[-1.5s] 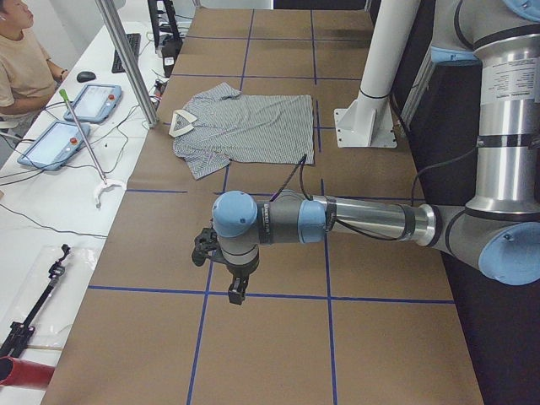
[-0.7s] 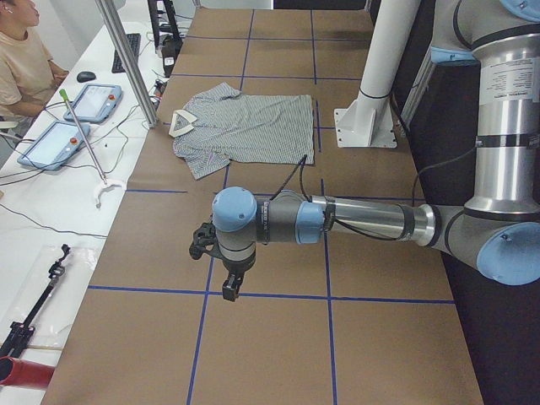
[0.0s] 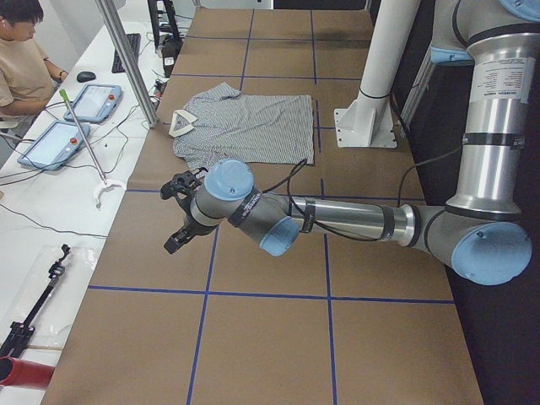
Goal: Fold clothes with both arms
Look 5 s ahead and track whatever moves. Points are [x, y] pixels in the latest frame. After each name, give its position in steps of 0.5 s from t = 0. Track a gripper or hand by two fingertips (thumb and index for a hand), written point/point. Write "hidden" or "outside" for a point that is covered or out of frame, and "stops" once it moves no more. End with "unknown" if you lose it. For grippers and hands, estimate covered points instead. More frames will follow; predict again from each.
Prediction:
hand on the left: [48, 101]/[52, 103] [50, 96]/[54, 97] [51, 92]/[57, 91] [53, 86]/[59, 85] [57, 80]/[64, 79] [49, 80]/[55, 81] [44, 79]/[49, 82] stops
hand on the right: [65, 75]/[67, 79] [63, 75]/[65, 80] [62, 75]/[63, 81] [60, 75]/[61, 80] [58, 72]/[61, 78] [51, 70]/[53, 77] [46, 69]/[48, 77] stops
robot's left gripper: [174, 250]/[200, 230] [172, 234]/[197, 214] [177, 229]/[202, 210] stops
robot's right gripper: [259, 5]/outside [246, 14]/[245, 9] [232, 46]/[233, 41] [224, 74]/[227, 69] [224, 83]/[227, 78] [223, 86]/[226, 81] [224, 87]/[226, 83] [224, 87]/[226, 84] [222, 85]/[222, 85] [215, 86]/[215, 86] [214, 96]/[214, 96]

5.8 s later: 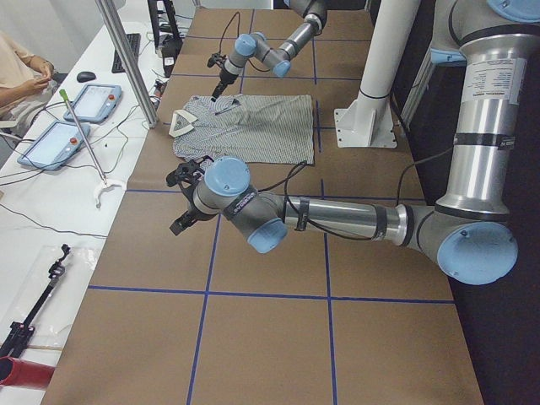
robot's left gripper: [179, 229]/[203, 210] [185, 216]/[204, 196] [190, 192]/[201, 173] [192, 180]/[198, 165] [194, 179]/[198, 166] [195, 179]/[198, 168] [196, 181]/[199, 171] [196, 180]/[199, 171] [197, 179]/[199, 172] stops
robot's right gripper: [213, 102]/[218, 95] [216, 77]/[219, 69] [229, 40]/[228, 34] [239, 23]/[237, 17] stops

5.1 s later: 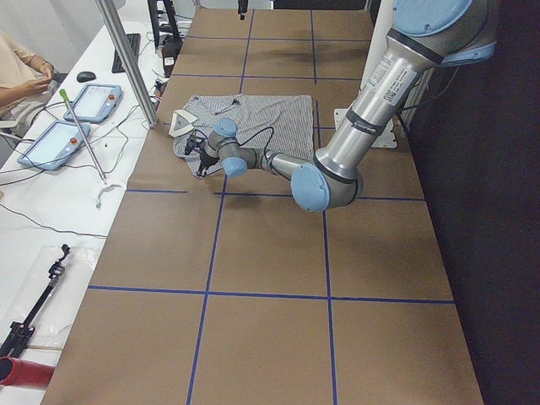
robot's left gripper: [199, 175]/[199, 175] [199, 165]/[199, 165] [201, 144]/[201, 144] [208, 132]/[208, 132] [210, 130]/[211, 124] [223, 131]/[227, 116] [255, 132]/[259, 116] [286, 145]/[288, 129] [303, 163]/[303, 149] [309, 165]/[309, 155] [310, 163]/[310, 158]
robot's right gripper: [242, 22]/[239, 17] [242, 22]/[239, 17] [242, 22]/[239, 17] [242, 22]/[239, 17] [241, 22]/[239, 16] [247, 31]/[247, 27] [273, 63]/[274, 58] [296, 84]/[299, 78] stops

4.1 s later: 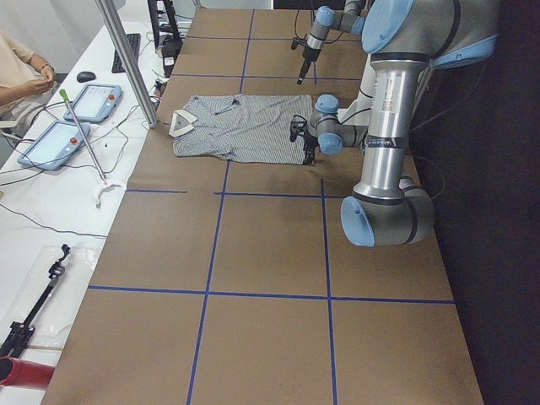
striped polo shirt: [244, 129] [244, 129] [244, 129] [244, 129] [244, 129] [244, 128] [244, 128] [244, 128] [249, 128] [254, 128] [258, 128]
robot's left gripper: [304, 164]/[305, 151] [309, 165]/[309, 155] [310, 163]/[310, 159] [310, 160]/[310, 159] [310, 157]/[310, 156] [310, 153]/[310, 153] [310, 153]/[310, 152] [310, 152]/[310, 152] [314, 141]/[314, 140] [331, 109]/[331, 108] [307, 105]/[307, 105]
robot's right gripper: [298, 85]/[301, 79] [298, 86]/[301, 79] [299, 86]/[301, 79] [301, 88]/[304, 82] [305, 96]/[307, 89] [307, 99]/[309, 93] [309, 100]/[310, 95] [308, 97]/[308, 97] [305, 88]/[305, 88] [316, 53]/[316, 53] [302, 49]/[302, 48]

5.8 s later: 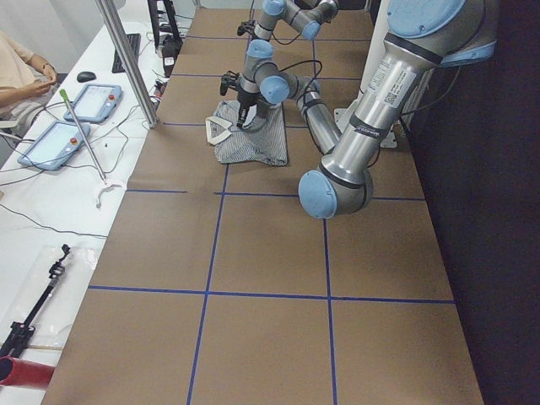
robot's left gripper: [239, 127]/[240, 127] [220, 150]/[220, 150] [218, 156]/[218, 155] [219, 156]/[219, 156] [219, 157]/[220, 154] [225, 155]/[231, 140] [263, 155]/[266, 142] [278, 159]/[278, 150] [278, 163]/[278, 154] stops
robot's right gripper: [248, 73]/[248, 73] [234, 88]/[234, 88] [229, 88]/[229, 88] [225, 90]/[225, 89] [224, 91]/[225, 90] [223, 90]/[227, 83] [230, 83]/[234, 74] stops

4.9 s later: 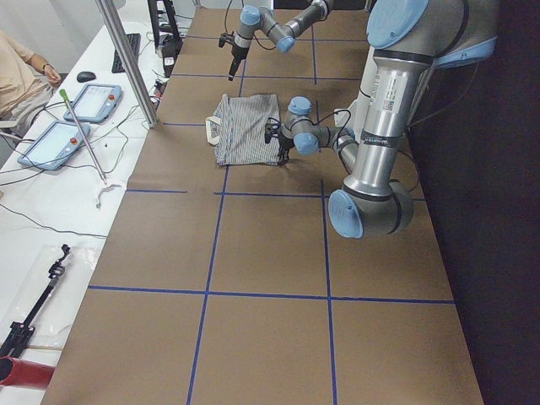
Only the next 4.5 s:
striped polo shirt: [248, 131] [243, 133] [237, 135] [229, 142] [218, 152] [215, 155] stops
robot's left gripper: [279, 165]/[280, 156] [282, 162]/[282, 159] [269, 163]/[269, 162] [224, 182]/[224, 181] [179, 184]/[179, 183] [166, 190]/[171, 183] [164, 189]/[175, 176] stops
robot's right gripper: [230, 82]/[234, 73] [230, 82]/[234, 73] [230, 82]/[234, 73] [230, 83]/[235, 73] [230, 82]/[234, 73] [225, 86]/[231, 77] [212, 107]/[221, 103] [211, 122]/[219, 119] [213, 125]/[219, 122] [216, 122]/[217, 122]

